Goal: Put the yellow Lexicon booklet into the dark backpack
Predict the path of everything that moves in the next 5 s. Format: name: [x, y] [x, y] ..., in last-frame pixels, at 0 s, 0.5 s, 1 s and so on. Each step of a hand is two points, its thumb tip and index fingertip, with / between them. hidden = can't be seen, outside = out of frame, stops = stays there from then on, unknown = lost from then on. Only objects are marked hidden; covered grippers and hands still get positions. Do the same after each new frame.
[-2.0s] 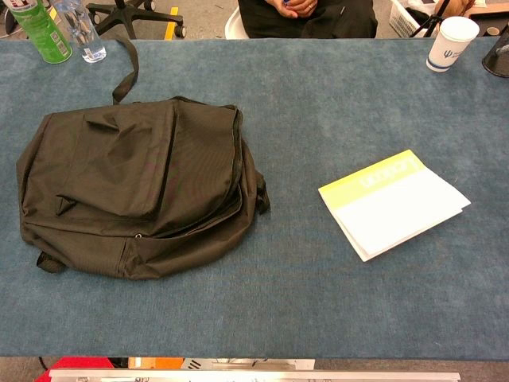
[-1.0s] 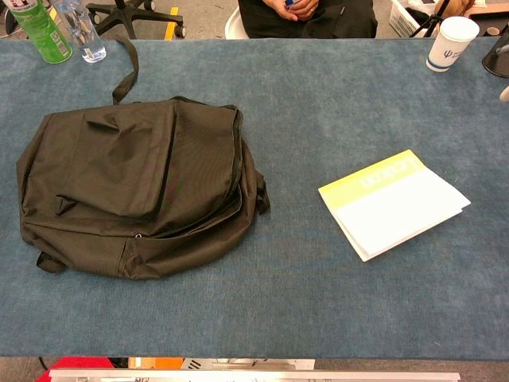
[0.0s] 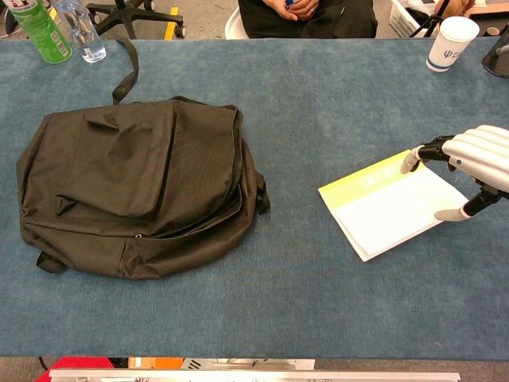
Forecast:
yellow and white Lexicon booklet: [393, 203] [393, 203] [390, 200] [377, 185] [373, 180] [373, 180] [373, 180] [380, 176] [399, 165] stops
right robot hand: [437, 216]/[402, 171] [446, 225]/[411, 180] [447, 205]/[417, 157] [428, 162]/[403, 117] [419, 170]/[388, 125] [385, 222]/[340, 180] [352, 247]/[305, 211] [366, 247]/[317, 213] [416, 231]/[370, 191] [448, 180]/[415, 133] [467, 158]/[440, 109]

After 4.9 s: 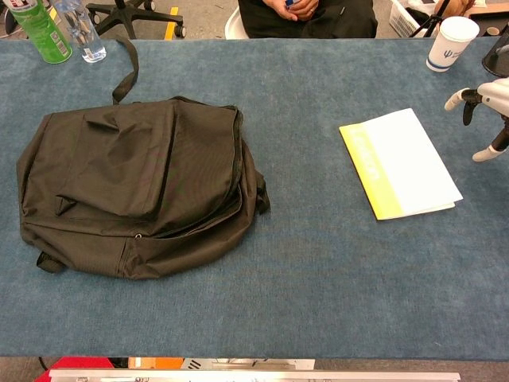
yellow and white Lexicon booklet: [399, 165] [393, 165] [360, 160] [360, 159] [348, 161] [337, 166] [332, 172] [332, 172] [332, 172] [333, 170] [341, 163]
right robot hand: [474, 158]/[447, 108] [440, 160]/[412, 112] [400, 149]/[371, 103] [405, 133]/[383, 84] [371, 126]/[351, 78] [351, 120]/[330, 70] [352, 123]/[324, 67] [331, 180]/[290, 127] [329, 212]/[283, 154] [334, 220]/[287, 158] [365, 202]/[326, 137]

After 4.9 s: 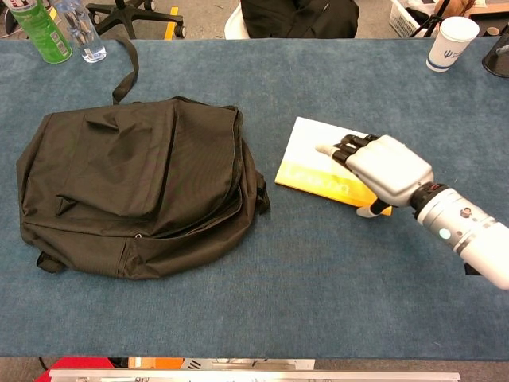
yellow and white Lexicon booklet: [340, 164] [347, 159] [347, 159] [343, 151] [340, 145] [339, 142] [339, 142] [333, 144] [326, 133] [322, 120] [337, 106]
right robot hand: [358, 212]/[317, 148] [394, 162]/[366, 95] [378, 206]/[337, 142] [387, 181]/[352, 116] [389, 165]/[356, 102] [382, 167]/[349, 114] [379, 172]/[350, 133] [370, 168]/[340, 131] [362, 150]/[338, 130] [352, 131]/[343, 123] [363, 101]/[356, 89]
human hand on the left: outside outside [318, 1]/[321, 6] [300, 21]/[298, 27] [289, 33]/[285, 40] [290, 34]/[284, 40] [285, 36]/[274, 40] [286, 34]/[275, 39] [269, 19]/[263, 36] [212, 37]/[204, 40] [215, 36]/[208, 42]
human hand on the right: outside outside [324, 1]/[324, 6] [308, 22]/[312, 27] [299, 34]/[304, 40] [300, 34]/[304, 40] [293, 36]/[301, 41] [293, 36]/[301, 40] [293, 36]/[301, 40] [290, 33]/[301, 38] [291, 32]/[302, 37]

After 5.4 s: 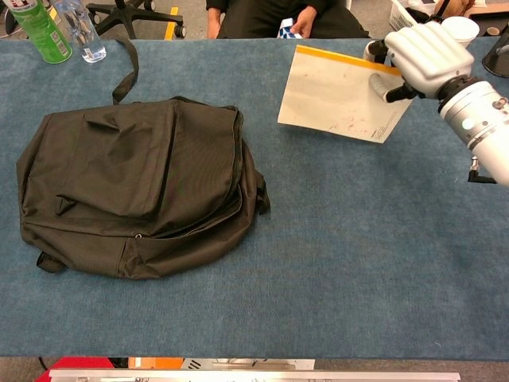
yellow and white Lexicon booklet: [349, 94] [379, 49] [384, 45] [383, 47] [385, 44] [386, 42] [386, 44] [381, 48] [349, 65] [286, 99] [232, 130]
dark backpack: [138, 188] [138, 188] [138, 188] [138, 188] [138, 188] [138, 188] [138, 188] [138, 188] [138, 186] [138, 179] [137, 172]
left robot hand: outside [4, 155]/[48, 97] [80, 178]/[128, 146] [122, 193]/[174, 174] [150, 201]/[213, 183] [167, 203]/[235, 186] [165, 196]/[220, 182] [160, 187]/[190, 180] [143, 163]/[166, 156] [114, 134]/[143, 120] [108, 121]/[133, 108]
right robot hand: [372, 78]/[367, 63] [411, 32]/[407, 15] [416, 26]/[413, 9] [415, 28]/[411, 11] [416, 25]/[413, 9] [417, 23]/[414, 7] [417, 25]/[415, 9] [414, 29]/[410, 12] [384, 45]/[379, 28] [324, 78]/[315, 61] [266, 107]/[257, 90]

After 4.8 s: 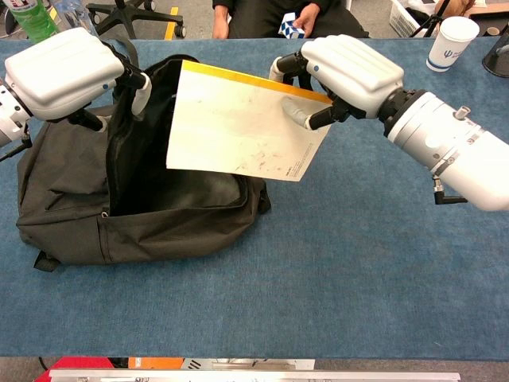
yellow and white Lexicon booklet: [247, 121] [208, 142] [176, 142] [189, 145] [201, 150] [198, 154] [174, 158] [159, 164] [160, 177] [161, 181] hidden
dark backpack: [138, 174] [137, 169] [137, 168] [137, 167] [138, 166] [138, 164] [137, 162] [137, 162] [137, 164] [139, 173] [139, 188]
left robot hand: [110, 125]/[136, 112] [106, 115]/[128, 103] [104, 116]/[129, 98] [99, 110]/[124, 95] [100, 110]/[123, 96] [98, 107]/[121, 94] [94, 103]/[118, 88] [89, 106]/[113, 92] [86, 106]/[111, 93] [94, 118]/[137, 92] [101, 125]/[153, 67]
right robot hand: [284, 100]/[274, 83] [240, 118]/[231, 101] [201, 103]/[192, 90] [211, 108]/[202, 96] [219, 115]/[210, 104] [214, 119]/[206, 110] [191, 125]/[182, 115] [174, 135]/[165, 123] [179, 144]/[155, 101] [229, 121]/[196, 65] [347, 82]/[318, 25]
human hand on the left: [227, 37]/[220, 44] [227, 37]/[221, 44] [227, 37]/[221, 44] [227, 37]/[221, 44] [227, 37]/[221, 44] [235, 37]/[229, 44] [254, 37]/[247, 42] [261, 29]/[256, 35] [275, 31]/[265, 37] [285, 28]/[284, 36] [279, 27]/[279, 36]
human hand on the right: [294, 25]/[305, 35] [294, 25]/[305, 35] [294, 25]/[305, 35] [294, 25]/[305, 35] [294, 25]/[305, 35] [301, 21]/[307, 31] [322, 9]/[321, 22] [340, 11]/[340, 25] outside outside outside

